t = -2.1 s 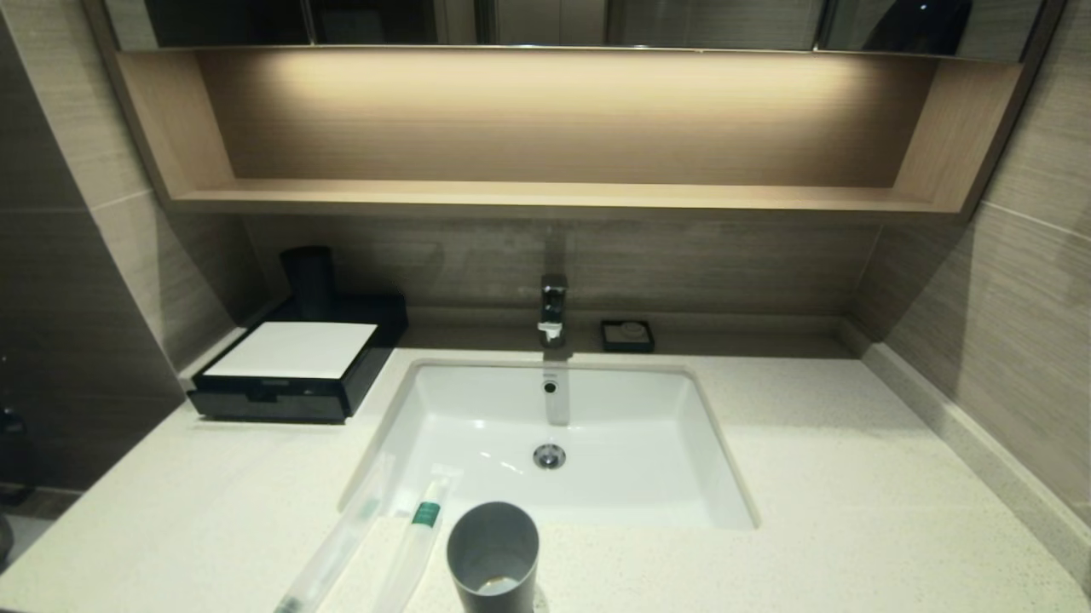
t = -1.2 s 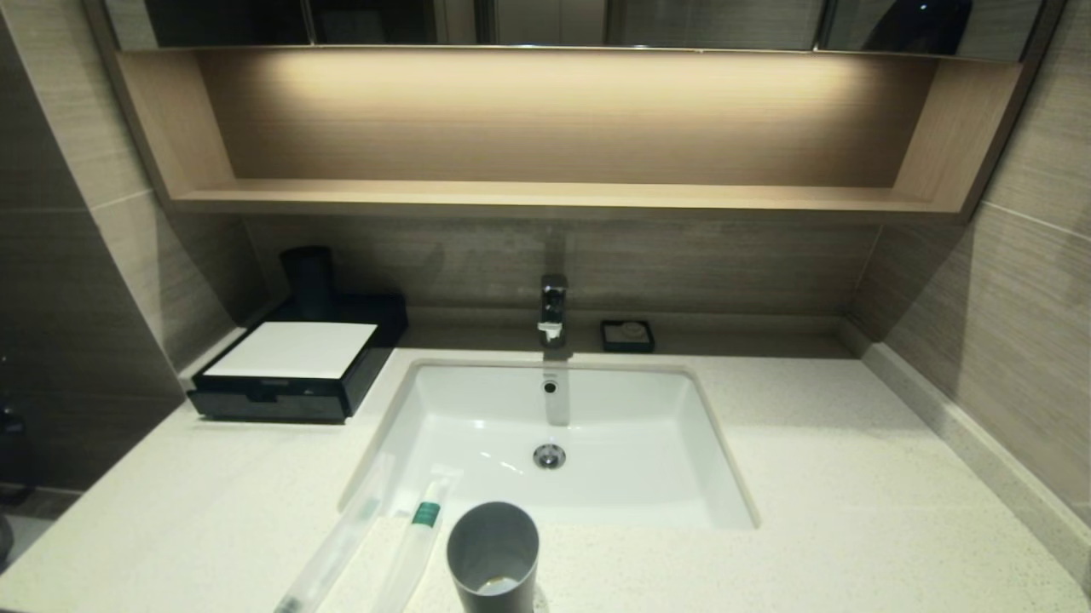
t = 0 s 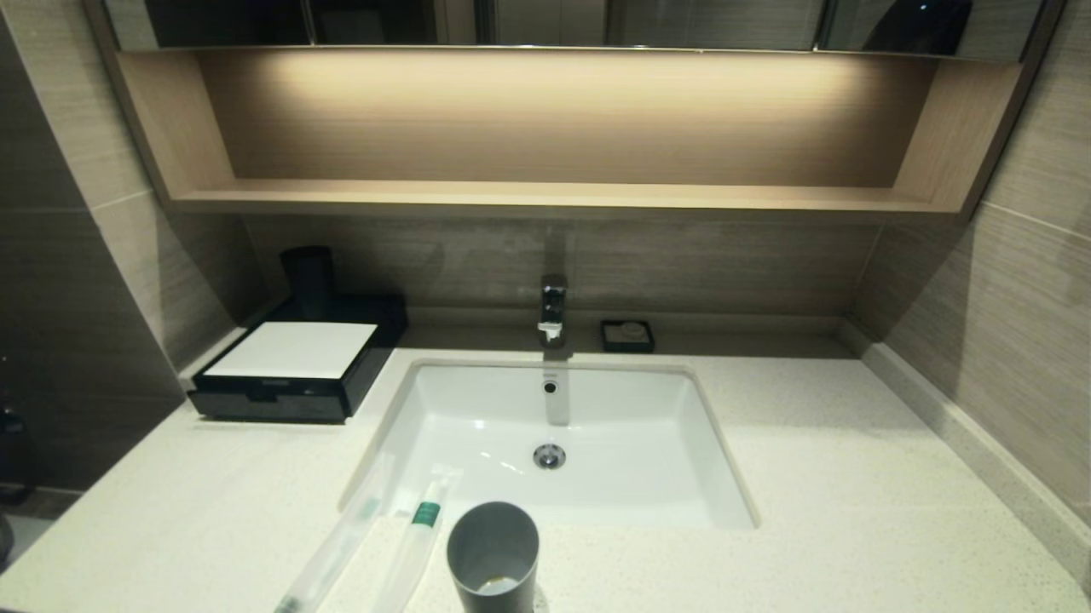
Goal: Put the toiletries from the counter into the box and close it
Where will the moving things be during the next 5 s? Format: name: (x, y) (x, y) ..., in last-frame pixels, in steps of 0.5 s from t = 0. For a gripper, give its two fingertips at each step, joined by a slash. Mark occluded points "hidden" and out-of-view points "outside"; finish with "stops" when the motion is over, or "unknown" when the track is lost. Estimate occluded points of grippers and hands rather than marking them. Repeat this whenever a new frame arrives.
robot's left gripper: outside outside outside outside (29, 410)/(33, 410) (129, 395)/(133, 395) (185, 391)/(188, 391) (225, 393)/(228, 392) (243, 384)/(245, 384) stops

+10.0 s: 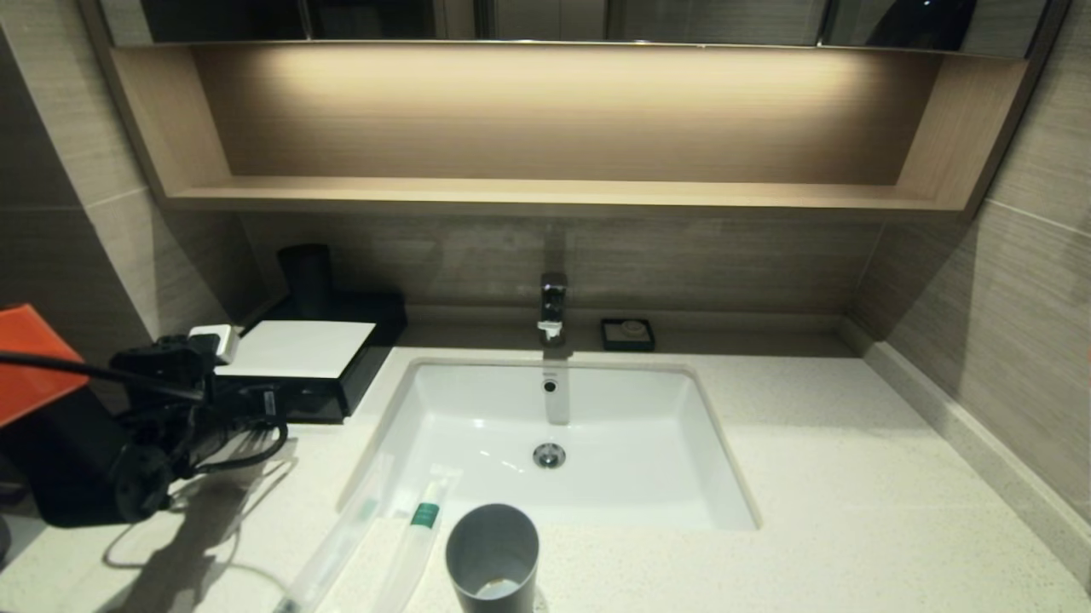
robot's left gripper: (263, 391)/(264, 391) (264, 391)/(266, 391) (266, 390)/(267, 390) (267, 389)/(269, 389) (268, 391)/(270, 391) (268, 396)/(269, 396) (267, 404)/(269, 404) (265, 414)/(267, 414) (263, 423)/(265, 423) stops

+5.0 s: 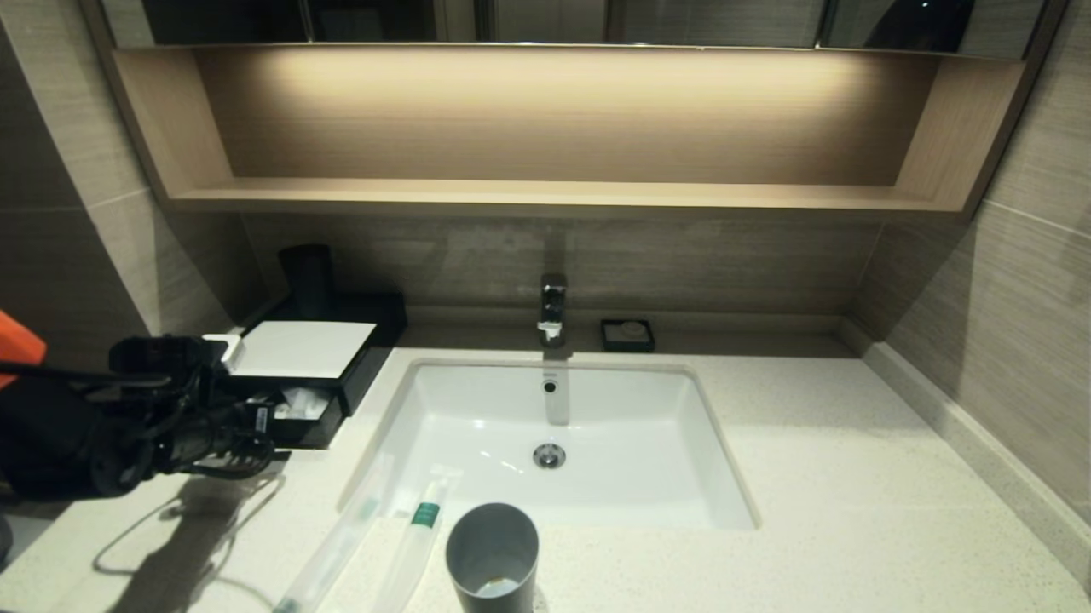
black amenity box drawer: (266, 410) (264, 414) (260, 418) (257, 423) (254, 426) (250, 431) stops
robot's left gripper: (258, 424)/(260, 424) (253, 429)/(254, 429) (247, 436)/(249, 436) (241, 450)/(243, 450) (235, 457)/(237, 457) (229, 468)/(231, 468) (221, 472)/(223, 472) (215, 468)/(217, 468) (200, 431)/(202, 431) (217, 452)/(219, 452) (249, 498)/(251, 499)

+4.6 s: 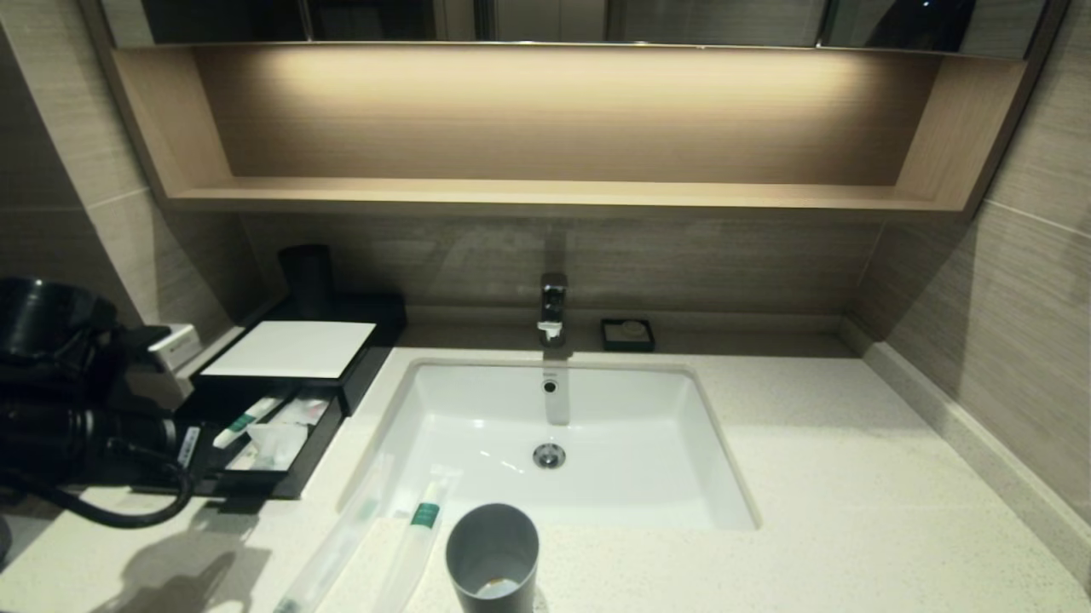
robot's left gripper: (222, 459)/(224, 459) (255, 507)/(257, 507) (277, 538)/(279, 539) (264, 557)/(284, 567) (250, 557)/(304, 587) (245, 560)/(311, 598) (248, 567)/(319, 609) (248, 569)/outside (250, 574)/outside stops

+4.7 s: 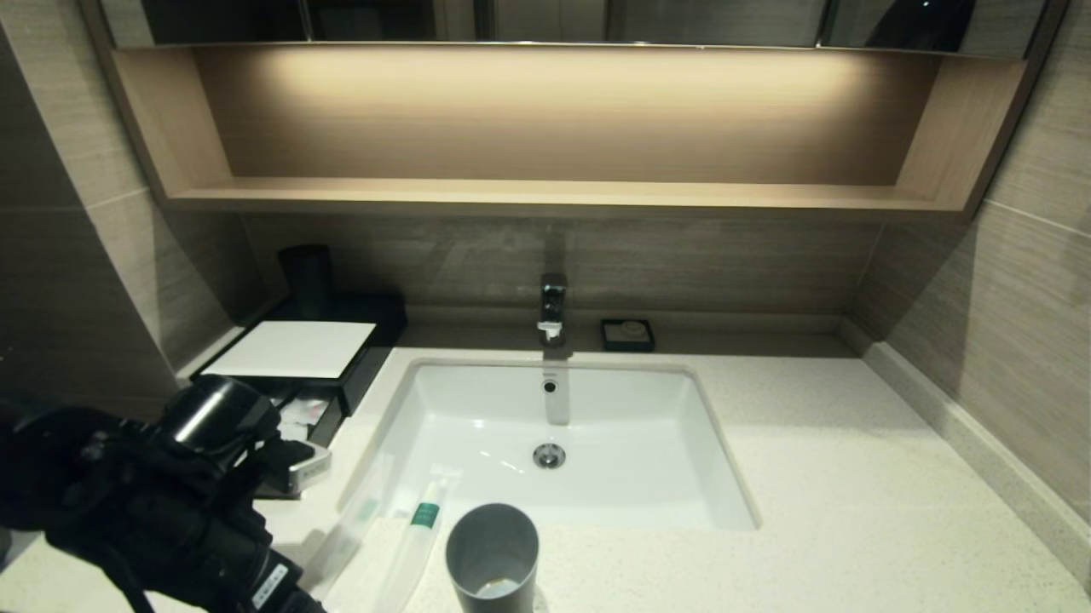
toothbrush in clear wrapper: (334, 548) (334, 548) (334, 548) (334, 548) (334, 548) (334, 548) (335, 548) (337, 548) (341, 548) (346, 545) (317, 493)
robot's left gripper: (255, 574)/outside (258, 569)/outside (261, 571)/outside (263, 574)/outside (265, 575)/outside (265, 576)/outside (261, 577)/outside (267, 581)/outside (292, 601)/(295, 604) (292, 602)/(294, 603) (294, 583)/(296, 584)

